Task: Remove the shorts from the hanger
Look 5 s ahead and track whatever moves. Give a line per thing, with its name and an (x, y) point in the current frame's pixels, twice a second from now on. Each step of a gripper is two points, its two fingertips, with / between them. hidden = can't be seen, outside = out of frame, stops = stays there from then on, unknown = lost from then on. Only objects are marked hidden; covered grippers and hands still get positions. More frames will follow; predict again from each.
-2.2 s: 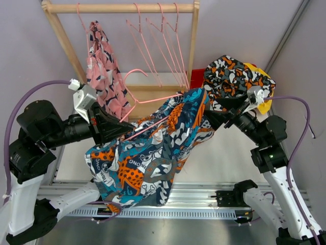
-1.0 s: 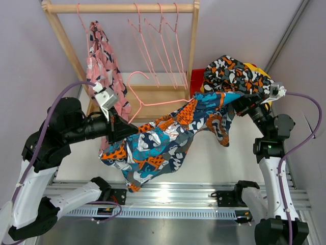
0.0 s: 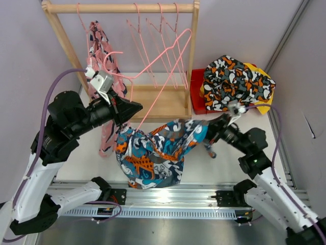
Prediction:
blue and orange patterned shorts: (159, 150) (184, 132) (226, 71) (228, 72) (225, 77) stops
pink wire hanger: (147, 82) (133, 77) (118, 87) (115, 83) (117, 69) (119, 52) (123, 44) (121, 47) (124, 48) stops
robot's left gripper: (142, 106)/(142, 106) (131, 103)/(131, 103) (115, 115)/(115, 115) (114, 108)/(114, 108) (113, 73)/(113, 73) (117, 46)/(117, 46) (130, 53)/(130, 53) (112, 67)/(123, 66) (85, 59)/(100, 55) (81, 48)/(95, 44) (92, 47)/(92, 47)
robot's right gripper: (193, 124)/(193, 124) (203, 78)/(203, 78) outside (223, 83)/(231, 87) (222, 98)/(238, 103) (219, 114)/(234, 118) (218, 120)/(233, 123) (217, 120)/(232, 123) (216, 123)/(230, 126) stops

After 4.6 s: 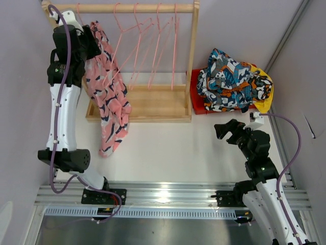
pink shark-print shorts: (108, 91) (109, 90) (111, 98) (115, 130) (127, 142) (144, 142) (151, 142) (160, 135) (169, 141) (181, 145) (257, 96)
pink wire hanger: (94, 48) (93, 48) (99, 60) (110, 106) (126, 124) (138, 115) (138, 115) (136, 108) (125, 87) (93, 73) (71, 92)
robot's left gripper: (82, 48)/(96, 44) (92, 47)/(92, 47) (84, 39)/(84, 39) (104, 106)/(104, 106) (125, 145)/(125, 145) (128, 121)/(128, 121) (127, 123)/(127, 123) (127, 122)/(127, 122) (122, 112)/(122, 112) (102, 80)/(102, 80) (75, 109)/(75, 109)
robot's right gripper: (215, 125)/(230, 128) (215, 125)/(230, 128) (215, 125)/(230, 128) (206, 125)/(218, 121) (203, 121)/(213, 109) (201, 106)/(213, 91) (187, 97)/(188, 96) (230, 82)/(230, 82) (226, 91)/(226, 91) (209, 99)/(209, 99) (292, 30)/(292, 30)

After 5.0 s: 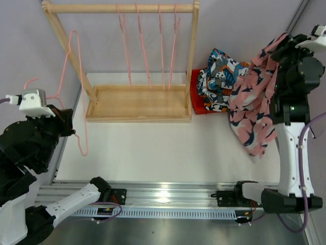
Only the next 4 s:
blue and orange patterned shorts: (226, 78) (226, 78) (223, 84) (222, 87) stops
pink shark-print shorts: (257, 98) (254, 76) (251, 92) (249, 107) (248, 110) (246, 109) (246, 106) (241, 121) (236, 125)
pink wire hanger: (69, 93) (96, 83) (104, 56) (107, 43) (104, 45) stops
robot's left gripper: (73, 108)/(73, 108) (102, 92)/(102, 92) (106, 42)/(106, 42) (112, 43)/(112, 43) (107, 52)/(109, 51) (97, 74)/(117, 71) (87, 85)/(109, 83) (91, 95)/(112, 96) (97, 99)/(117, 101)
robot's right gripper: (286, 34)/(286, 34) (261, 11)/(261, 11) (228, 69)/(234, 80) (215, 93)/(223, 100) (207, 102)/(218, 106) (212, 76)/(225, 82) (218, 30)/(229, 39) (230, 79)/(247, 87) (244, 107)/(261, 113)

